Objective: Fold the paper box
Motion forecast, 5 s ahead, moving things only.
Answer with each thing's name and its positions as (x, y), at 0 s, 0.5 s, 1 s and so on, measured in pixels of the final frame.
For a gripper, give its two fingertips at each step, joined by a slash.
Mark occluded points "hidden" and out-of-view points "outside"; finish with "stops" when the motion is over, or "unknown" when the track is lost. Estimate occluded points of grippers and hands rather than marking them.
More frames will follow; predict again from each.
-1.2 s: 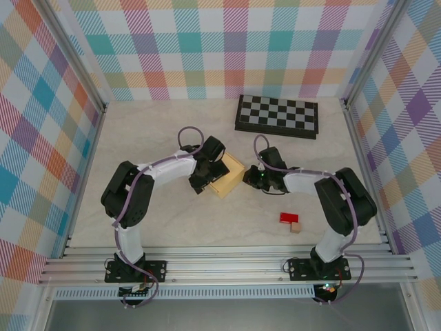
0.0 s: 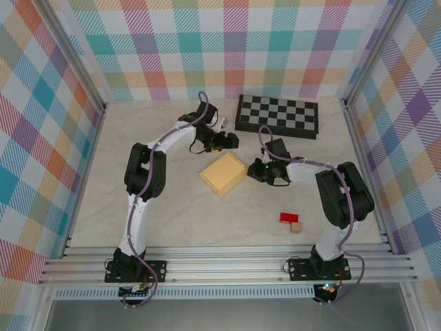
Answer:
robot's left gripper: (222, 150)/(237, 148) (226, 159)/(240, 157) (229, 158)/(243, 156) (226, 157)/(241, 154) (200, 159)/(216, 153) (210, 174)/(225, 169) (207, 182)/(223, 176) (207, 183)/(223, 175) (206, 176)/(224, 169) (185, 162)/(204, 154) (206, 184)/(224, 173)
robot's right gripper: (248, 174)/(249, 174) (247, 175)/(248, 176) (246, 173)/(247, 173) (248, 172)/(249, 173) (253, 177)/(254, 177) (233, 197)/(234, 197) (230, 198)/(230, 198) (227, 196)/(228, 196) (228, 192)/(229, 194) (248, 169)/(255, 171) (246, 158)/(255, 158)

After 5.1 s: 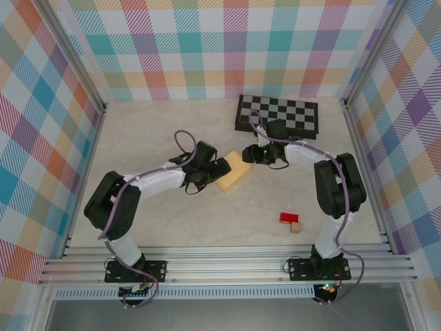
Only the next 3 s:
yellow paper box: (230, 171) (224, 163) (211, 157) stops
robot's left gripper: (209, 181)/(226, 171) (203, 149)/(218, 138) (179, 138)/(194, 126) (131, 159)/(152, 149) (137, 172)/(160, 168) (138, 165)/(161, 162) (140, 165)/(163, 163)
robot's right gripper: (244, 158)/(253, 158) (235, 160)/(243, 161) (222, 149)/(230, 151) (277, 135)/(290, 139) (298, 152)/(315, 156) (287, 170)/(309, 169) (290, 158)/(312, 157)

